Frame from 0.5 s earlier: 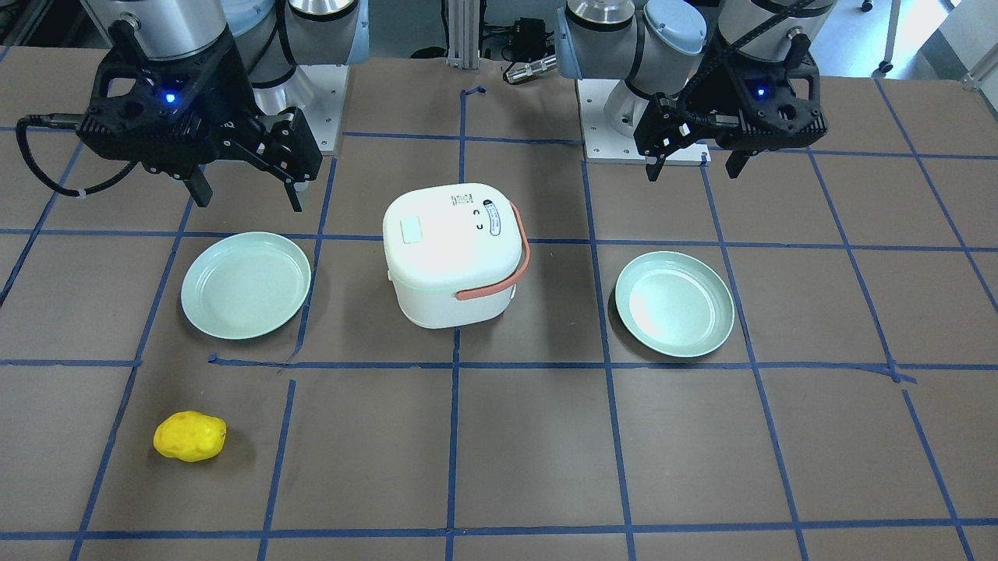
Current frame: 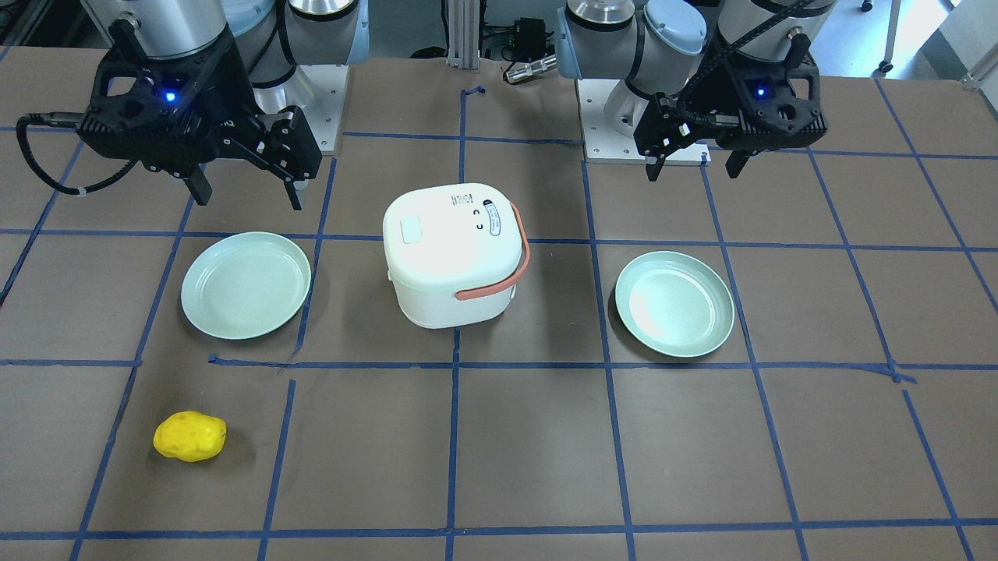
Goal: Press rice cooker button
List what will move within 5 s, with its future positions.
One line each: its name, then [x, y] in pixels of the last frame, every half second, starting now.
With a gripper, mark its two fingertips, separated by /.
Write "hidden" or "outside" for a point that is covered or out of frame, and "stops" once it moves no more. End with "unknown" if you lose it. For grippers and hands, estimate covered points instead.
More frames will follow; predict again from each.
white rice cooker lid: [452, 232] [452, 232] [452, 232] [452, 232] [452, 232] [452, 232] [452, 232] [452, 232] [452, 232] [455, 226] [472, 201]
robot's right gripper: [579, 295]/[515, 320] [579, 294]/[515, 320] [579, 294]/[515, 320] [579, 295]/[528, 316] [587, 285]/[583, 287] [640, 265]/[640, 265] [668, 269]/[668, 269] [675, 267]/[675, 267] [675, 268]/[675, 268] [677, 269]/[666, 274] [648, 284]/[595, 307]

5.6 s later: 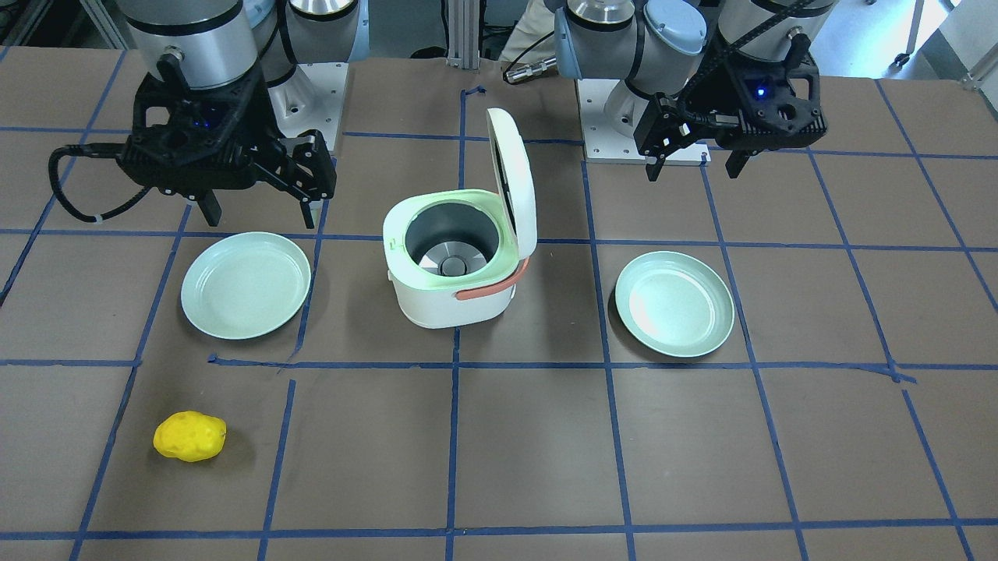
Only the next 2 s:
robot's right gripper: [581, 314]/[516, 340] [567, 326]/[502, 351] [562, 327]/[497, 351] [556, 308]/[493, 332] [556, 306]/[492, 330]

